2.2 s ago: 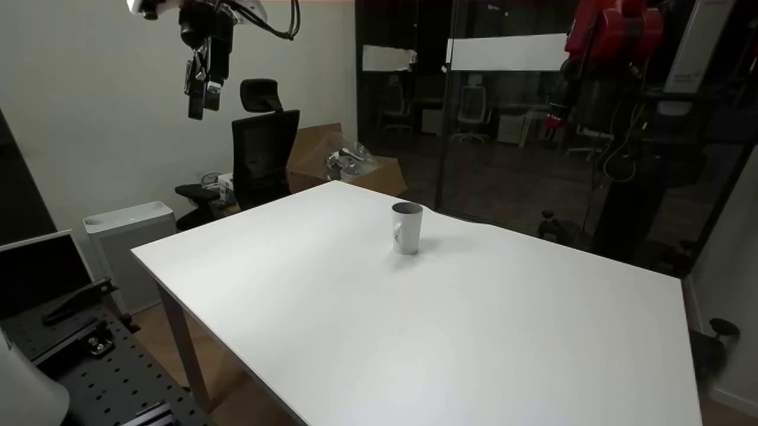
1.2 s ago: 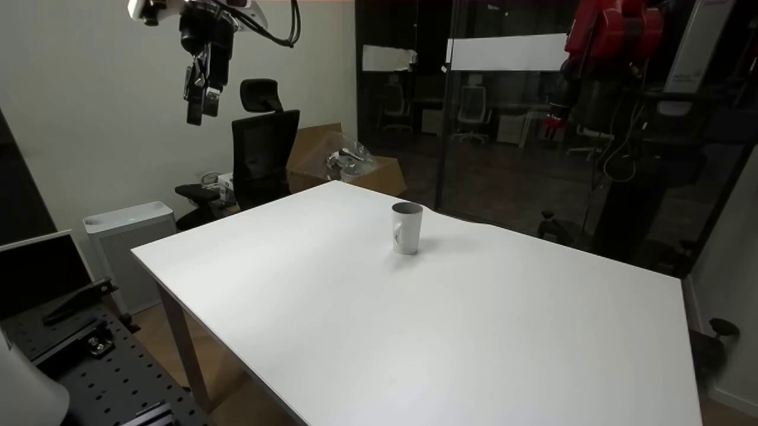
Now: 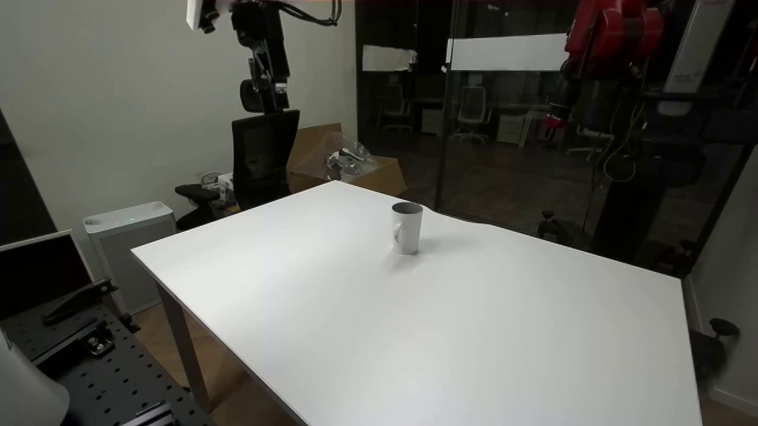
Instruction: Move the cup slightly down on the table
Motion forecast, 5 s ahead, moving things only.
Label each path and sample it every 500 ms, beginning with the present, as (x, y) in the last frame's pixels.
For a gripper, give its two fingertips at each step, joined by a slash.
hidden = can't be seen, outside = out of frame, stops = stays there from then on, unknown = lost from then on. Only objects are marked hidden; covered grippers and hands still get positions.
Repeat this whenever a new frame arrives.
gripper: (284, 108)/(272, 113) (306, 103)/(291, 105) (353, 93)/(322, 96) (354, 107)/(316, 104) (392, 135)/(350, 131) (419, 140)/(382, 136) (425, 147)/(389, 141) (443, 178)/(407, 170) (443, 182)/(408, 174) (442, 192)/(408, 189) (443, 191)/(410, 190)

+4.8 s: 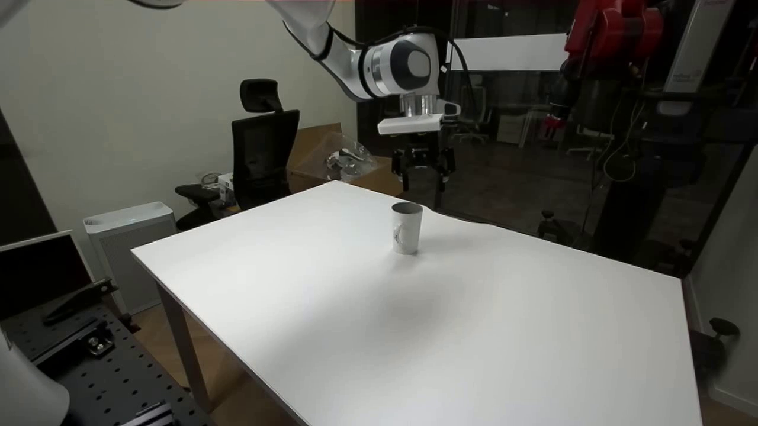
gripper: (441, 192)/(408, 191) (438, 193)/(406, 190) (432, 203)/(401, 197) (441, 215)/(409, 208) (438, 220)/(410, 213) (429, 225)/(418, 222) (421, 224)/(418, 224) (419, 222)/(417, 222) (417, 221)/(414, 221) stops

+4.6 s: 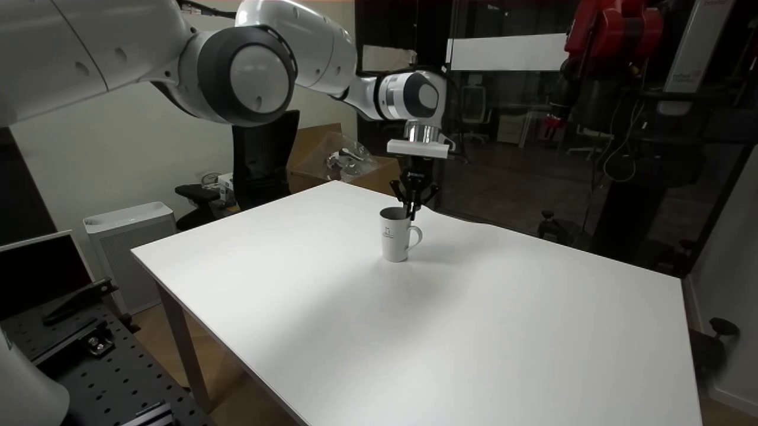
white mug: (397, 234) (397, 234) (382, 237) (366, 239) (345, 245) (332, 253) (319, 260) (320, 262) stops
gripper: (412, 220)/(409, 220) (411, 220)/(408, 220) (405, 221)/(402, 220) (385, 223)/(382, 223) (361, 231)/(359, 230) (352, 233)/(350, 233) (334, 246)/(331, 246) (336, 252)/(333, 251) (340, 267)/(327, 262) (352, 272)/(322, 260) (363, 261)/(329, 249)

